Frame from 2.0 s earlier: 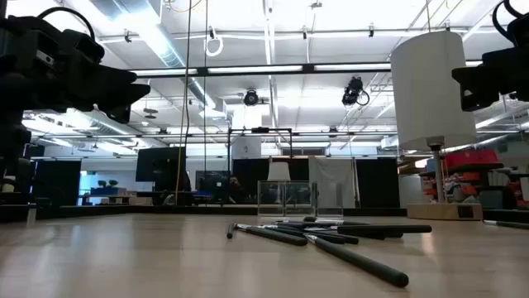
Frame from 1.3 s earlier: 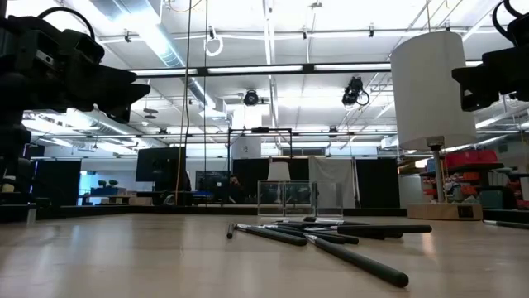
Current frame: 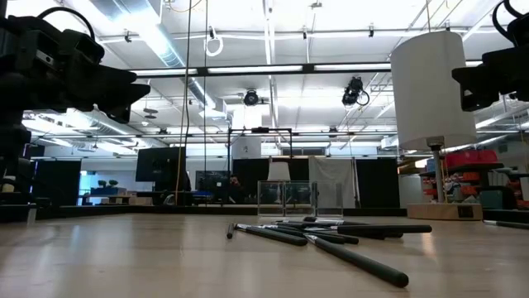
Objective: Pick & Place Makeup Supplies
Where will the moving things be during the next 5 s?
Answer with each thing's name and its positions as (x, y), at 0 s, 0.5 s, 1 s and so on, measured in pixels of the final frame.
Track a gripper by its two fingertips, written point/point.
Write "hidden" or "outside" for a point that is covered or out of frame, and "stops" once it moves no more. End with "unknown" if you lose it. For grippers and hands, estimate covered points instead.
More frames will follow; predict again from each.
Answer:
round-headed makeup brush: (345, 227) (345, 227) (345, 227) (345, 227) (345, 227) (345, 227) (345, 227) (352, 227) (355, 225) (321, 179) (281, 124)
slim angled makeup brush: (337, 228) (337, 228) (337, 228) (337, 228) (337, 228) (337, 228) (337, 228) (324, 231) (311, 231) stops
thick powder brush: (324, 233) (324, 233) (324, 233) (324, 233) (324, 233) (324, 233) (324, 233) (331, 234) (340, 237) stops
fan makeup brush: (368, 228) (368, 228) (368, 228) (368, 228) (368, 228) (368, 228) (368, 228) (354, 230) (344, 234) stops
thin black makeup brush: (270, 234) (270, 234) (270, 234) (270, 234) (270, 234) (270, 234) (270, 234) (269, 234) (261, 235) stops
thin black makeup brush: (302, 233) (302, 233) (302, 233) (302, 233) (302, 233) (302, 233) (302, 233) (304, 234) (288, 234) stops
robot's right gripper: (486, 61)/(457, 75) (489, 2)/(459, 21) outside/(431, 0) (386, 2)/(379, 25) (333, 63)/(338, 82) (331, 175)/(348, 191) (340, 212)/(349, 215) (334, 227)/(344, 228) (348, 238)/(349, 237) (314, 186)/(314, 186) (274, 116)/(274, 117)

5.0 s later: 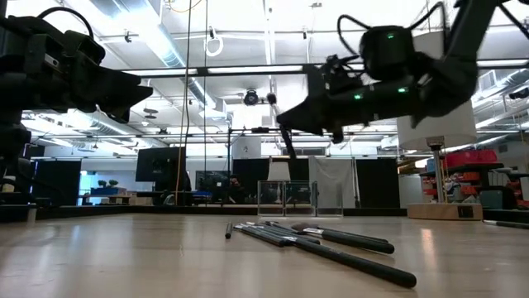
round-headed makeup brush: (282, 126) (265, 108) (251, 104) (240, 93) (231, 87) (230, 87) (229, 88) (244, 107) (265, 134) (269, 153) (267, 169)
robot's left gripper: (148, 91)/(137, 82) (148, 87)/(137, 77) (155, 63)/(148, 52) (184, 87)/(181, 73) (231, 77)/(229, 64) (242, 62)/(241, 56) (241, 63)/(241, 60) (250, 76)/(251, 75) (277, 123)/(278, 123) (272, 150)/(274, 149) (266, 157)/(270, 157)
robot's right gripper: (277, 119)/(277, 120) (260, 107)/(261, 108) (249, 97)/(250, 98) (235, 79)/(236, 80) (228, 76)/(229, 77) (226, 74)/(226, 75) (224, 80)/(225, 84) (280, 141)/(289, 148) (302, 118)/(308, 129) stops

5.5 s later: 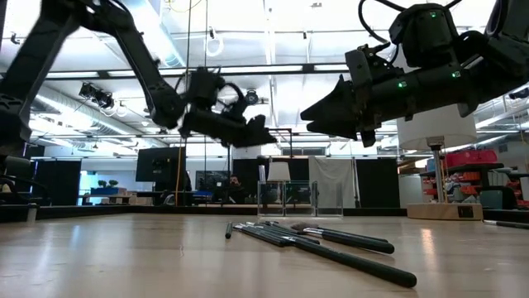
slim angled makeup brush: (309, 231) (309, 231) (309, 231) (309, 231) (307, 230) (304, 229) (300, 227) (299, 225) (304, 217) (312, 223) (312, 223)
thick powder brush: (342, 238) (342, 238) (342, 238) (342, 238) (341, 237) (344, 237) (352, 236) (379, 236) (493, 245) hidden hidden
fan makeup brush: (343, 234) (343, 234) (343, 234) (343, 234) (343, 234) (343, 234) (343, 233) (348, 232) (356, 231) stops
robot's left gripper: (260, 140)/(269, 138) (233, 114)/(240, 113) (198, 135)/(198, 129) (192, 136)/(194, 132) (192, 137)/(194, 133) (192, 137)/(194, 133) (192, 137)/(194, 133) (192, 137)/(194, 133) (192, 137)/(194, 133) (194, 131)/(194, 126) (194, 131)/(194, 127)
robot's right gripper: (302, 117)/(307, 128) (301, 116)/(307, 128) (282, 127)/(291, 140) (262, 182)/(278, 190) (267, 220)/(273, 221) (266, 214)/(273, 215) (263, 218)/(278, 220) (284, 240)/(285, 240) (264, 182)/(264, 182) (274, 147)/(274, 147) (284, 183)/(294, 186)

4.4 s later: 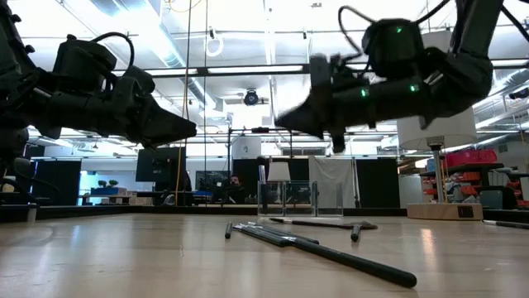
slim angled makeup brush: (312, 223) (312, 223) (312, 223) (305, 220) (284, 221) (274, 223) (271, 223) (264, 222) (260, 216) (255, 176) (244, 127)
fan makeup brush: (356, 231) (356, 231) (356, 231) (364, 230) (369, 230) stops
robot's right gripper: (276, 128)/(276, 128) (283, 177)/(289, 179) (285, 225)/(295, 225) (295, 230)/(295, 230) (245, 173)/(245, 173) (252, 197)/(258, 200) (251, 224)/(257, 224) (256, 248)/(256, 248) (241, 220)/(242, 220) (230, 184)/(230, 184) (228, 84)/(228, 85)

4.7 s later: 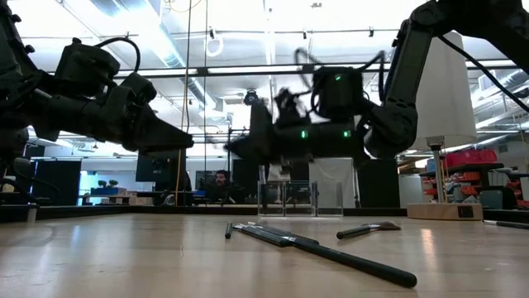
slim angled makeup brush: (252, 157) (239, 108) (229, 68) (231, 66) (227, 89) (225, 132) (228, 139) (231, 136) (231, 132) (231, 131) (257, 123)
robot's left gripper: (191, 143)/(190, 139) (198, 116)/(197, 110) (250, 104)/(243, 92) (252, 89)/(249, 81) (251, 100)/(251, 99) (236, 166)/(236, 166) (239, 165)/(239, 165) (240, 164)/(240, 164) (242, 160)/(242, 159) stops
robot's right gripper: (224, 144)/(225, 145) (220, 57)/(220, 57) (215, 45)/(215, 45) (218, 48)/(218, 49) (213, 67)/(213, 71) (253, 125)/(258, 135) (235, 106)/(242, 115) (222, 108)/(227, 114) (218, 112)/(221, 115) (217, 108)/(218, 109) (247, 92)/(248, 93)

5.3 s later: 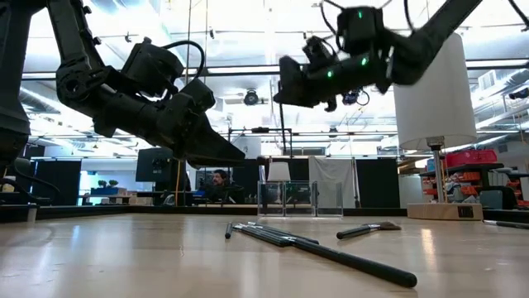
slim angled makeup brush: (282, 115) (290, 153) (293, 172) (292, 178) (291, 183) (290, 189) stops
small-tipped makeup brush: (512, 224) (512, 224) (512, 224) (512, 224) (512, 224) (512, 224) (512, 224) (512, 224) (511, 224) (505, 225) (482, 226)
robot's right gripper: (275, 99)/(275, 99) (286, 145)/(286, 145) (287, 160)/(289, 161) (285, 163)/(294, 166) (288, 125)/(298, 130) (371, 152)/(381, 157) (469, 220)/(495, 226) (477, 197)/(505, 198) (496, 220)/(515, 217) (490, 228)/(496, 227) (452, 227)/(453, 228)

